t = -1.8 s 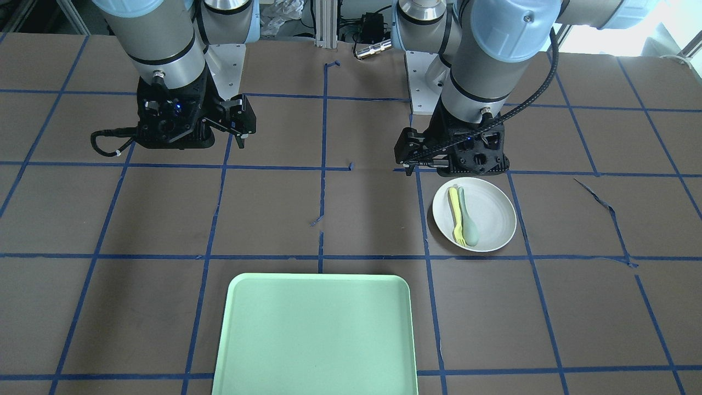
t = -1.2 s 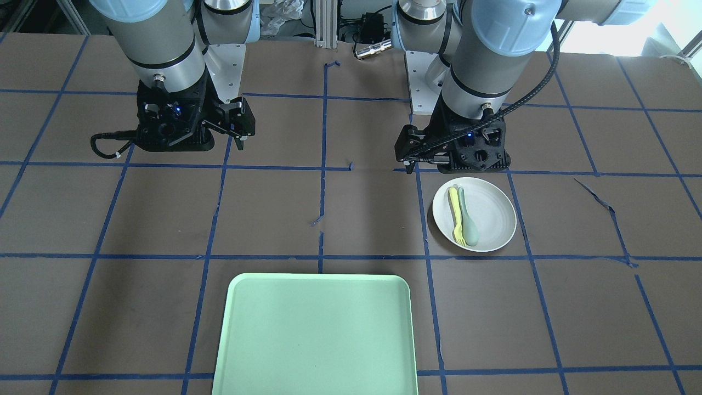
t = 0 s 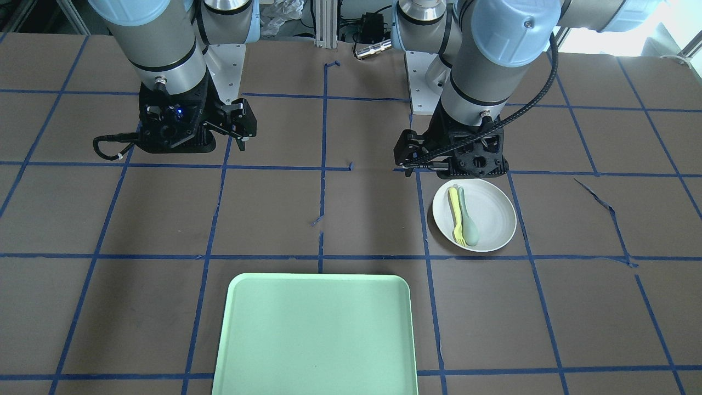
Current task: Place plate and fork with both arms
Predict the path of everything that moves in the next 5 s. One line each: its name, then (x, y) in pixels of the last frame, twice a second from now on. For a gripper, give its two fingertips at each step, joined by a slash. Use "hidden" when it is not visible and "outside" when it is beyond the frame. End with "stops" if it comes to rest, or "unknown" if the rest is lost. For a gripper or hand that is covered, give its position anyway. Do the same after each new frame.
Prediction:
white round plate: (474, 215) (474, 215) (474, 215) (474, 215) (474, 215) (474, 215) (474, 215) (464, 232) (453, 249) (432, 270) (372, 304)
yellow plastic fork: (456, 216) (456, 216) (456, 216) (456, 216) (456, 216) (456, 216) (456, 216) (446, 234) (434, 253) (413, 275) (354, 309)
pale green spoon: (467, 217) (467, 217) (467, 217) (467, 217) (467, 217) (467, 217) (467, 217) (457, 235) (447, 253) (426, 274) (368, 306)
robot's left gripper: (457, 171)/(409, 174) (458, 169)/(409, 173) (494, 181)/(446, 182) (555, 209)/(513, 207) (536, 211)/(505, 206) (520, 215)/(494, 210) (509, 217)/(496, 214) (512, 221)/(509, 221) (509, 231)/(507, 231) (474, 262)/(473, 262) (409, 307)/(407, 306)

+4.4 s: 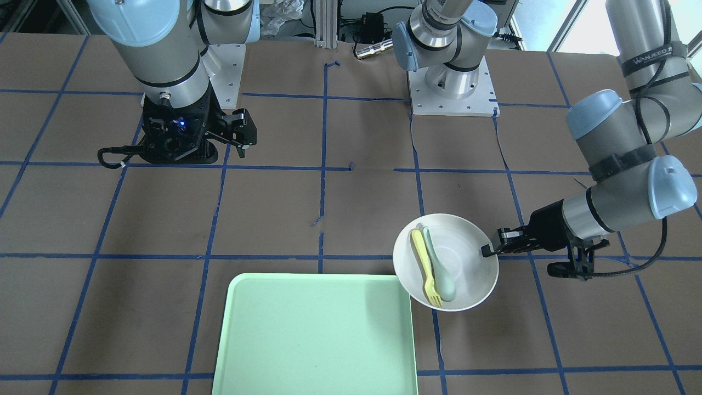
white round plate: (445, 262) (385, 296) (329, 329) (320, 335) (311, 340) stops
yellow plastic fork: (426, 268) (367, 301) (312, 333) (302, 338) (293, 343) stops
pale green spoon: (439, 267) (381, 299) (326, 330) (316, 335) (307, 339) stops
robot's left gripper: (484, 253)/(483, 253) (425, 298)/(423, 298) (375, 324)/(373, 324) (363, 344)/(361, 343) (358, 338)/(356, 338) (375, 343)/(347, 338) (429, 305)/(385, 303) (472, 228)/(424, 227) (488, 188)/(439, 187) (485, 182)/(437, 181) (483, 182)/(436, 181)
robot's right gripper: (241, 154)/(188, 155) (241, 154)/(188, 155) (242, 154)/(189, 155) (243, 154)/(190, 156) (242, 155)/(189, 156) (243, 161)/(190, 162) (249, 216)/(196, 218) (260, 275)/(211, 276) (278, 302)/(237, 303) (292, 325)/(260, 326) (299, 327)/(272, 328)

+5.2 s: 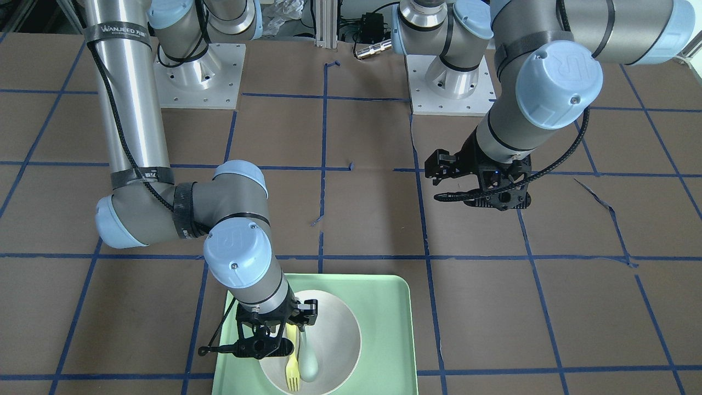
yellow plastic fork: (292, 347) (292, 347) (291, 347) (288, 352) (283, 356) (272, 356) (260, 356) (250, 355) (251, 348) stops
robot's right gripper: (302, 326)/(276, 328) (301, 328)/(279, 329) (299, 329)/(279, 329) (299, 328)/(280, 329) (292, 329)/(288, 329) (294, 327)/(289, 327) (286, 322)/(282, 322) (256, 323)/(252, 323) (257, 313)/(253, 314) stops

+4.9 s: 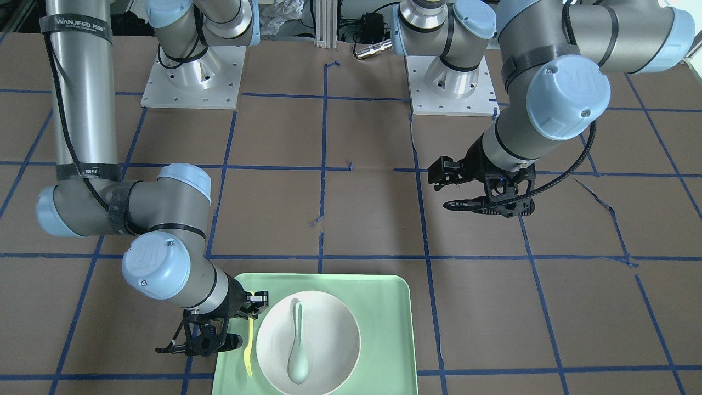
robot's left gripper: (483, 188)/(437, 187) (482, 188)/(437, 187) (486, 201)/(439, 200) (505, 215)/(453, 214) (506, 214)/(454, 213) (498, 204)/(447, 204) (493, 189)/(445, 192) (489, 162)/(441, 166) (485, 162)/(437, 165) (473, 153)/(424, 155) (476, 149)/(427, 152)
robot's right gripper: (256, 314)/(252, 315) (256, 315)/(239, 317) (234, 287)/(186, 290) (220, 230)/(167, 233) (222, 210)/(170, 213) (226, 196)/(173, 199) (221, 176)/(167, 178) (220, 167)/(164, 167) stops

